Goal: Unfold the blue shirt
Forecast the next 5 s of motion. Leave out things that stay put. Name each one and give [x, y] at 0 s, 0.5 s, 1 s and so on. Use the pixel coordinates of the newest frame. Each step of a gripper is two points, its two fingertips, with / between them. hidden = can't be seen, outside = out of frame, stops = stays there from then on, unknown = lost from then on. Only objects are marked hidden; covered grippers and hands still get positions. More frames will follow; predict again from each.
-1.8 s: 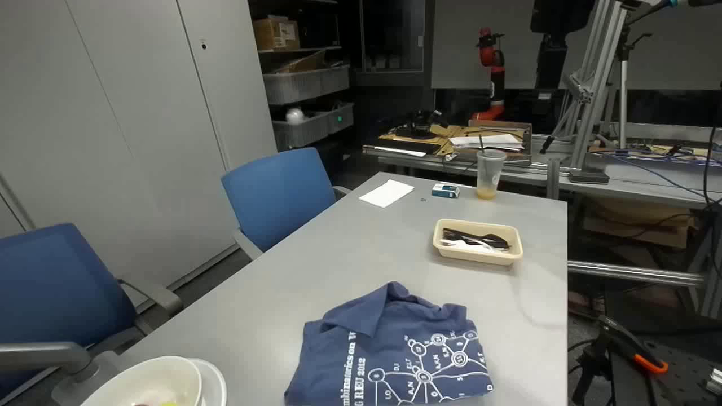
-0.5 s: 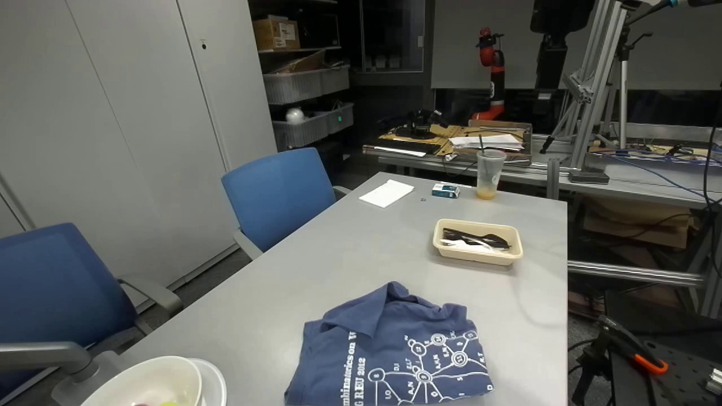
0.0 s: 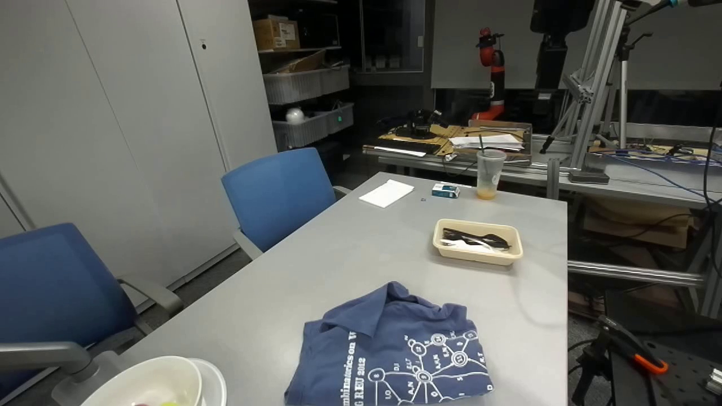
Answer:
gripper: [541, 93]/[540, 111] [540, 94]/[539, 113] [521, 121]/[522, 138] [481, 158]/[486, 178] [475, 164]/[479, 185] [458, 177]/[460, 201] [434, 219]/[435, 247] [418, 258]/[420, 288] [406, 280]/[410, 311] [393, 277]/[397, 306] [385, 289]/[388, 307]

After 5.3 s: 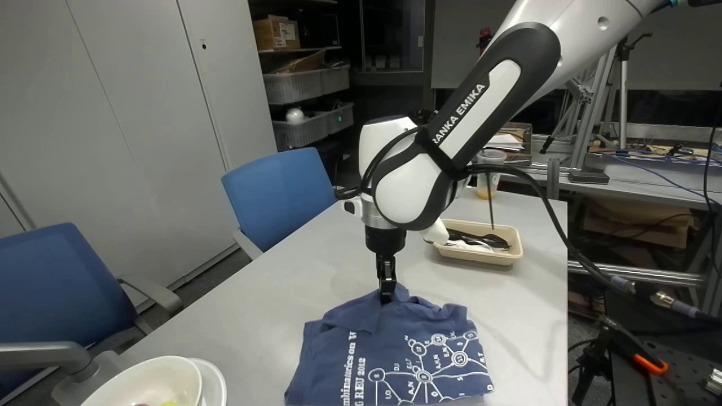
blue printed t-shirt: [389, 353] [390, 359] [390, 365] [389, 373] [388, 381] stops
gripper: [385, 295]/[386, 302] [365, 290]/[365, 291] [363, 305]/[363, 306] [370, 347]/[370, 349] [400, 390]/outside [390, 352]/outside [359, 333]/[376, 386] [355, 352]/[368, 405] [354, 374]/outside [345, 380]/outside [348, 372]/outside

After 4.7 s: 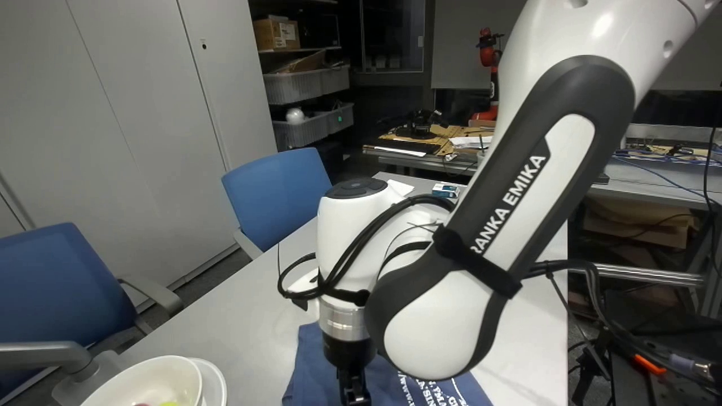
blue printed t-shirt: [387, 387] [387, 380] [386, 375] [384, 365] [381, 350] [374, 342] [361, 334] [355, 330] stops
gripper: [344, 379]/outside [354, 367]/outside [356, 370]/outside [354, 342]/[357, 384] [367, 303]/[365, 337] [361, 291]/[356, 323] [340, 288]/[330, 318] [333, 283]/[321, 313] [322, 283]/[309, 318] [320, 331]/[309, 383] [338, 384]/outside

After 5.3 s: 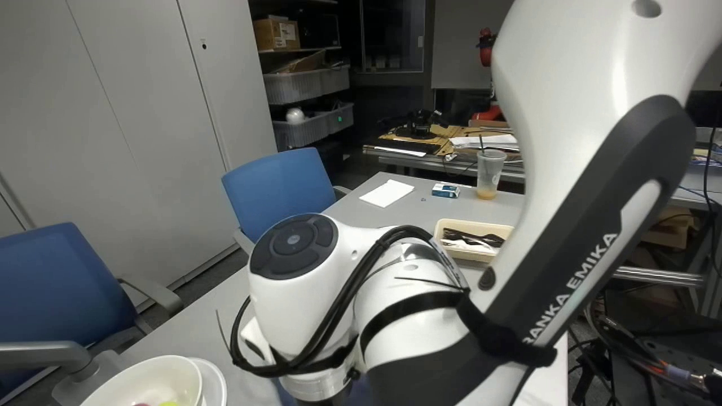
blue printed t-shirt: [354, 329] [354, 329] [354, 329] [354, 329] [354, 329] [354, 329] [354, 329] [355, 327] [357, 323] [368, 323] [398, 322]
gripper: [326, 387]/outside [316, 389]/outside outside outside [323, 405]/outside [326, 405]/outside outside [326, 401]/[326, 402] [338, 314]/[338, 315] [451, 266]/[451, 266] [563, 330]/[563, 331]

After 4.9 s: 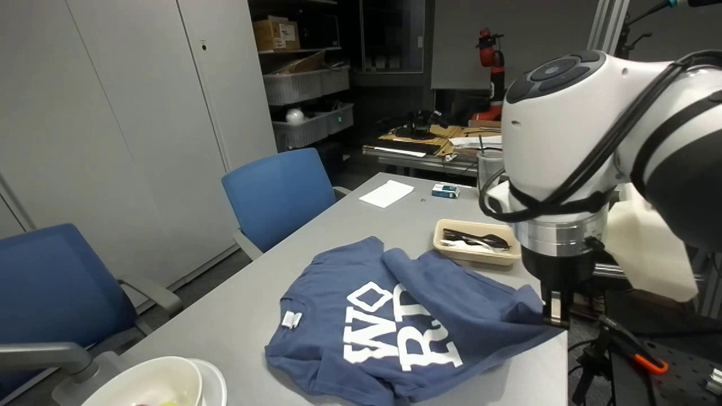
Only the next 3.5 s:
blue printed t-shirt: [397, 321] [404, 327] [411, 332] stops
gripper: [557, 319]/[557, 320] [592, 380]/outside [578, 370]/outside [517, 357]/outside [507, 359]/outside [505, 353]/outside [494, 331]/[497, 401] [483, 304]/[477, 368]

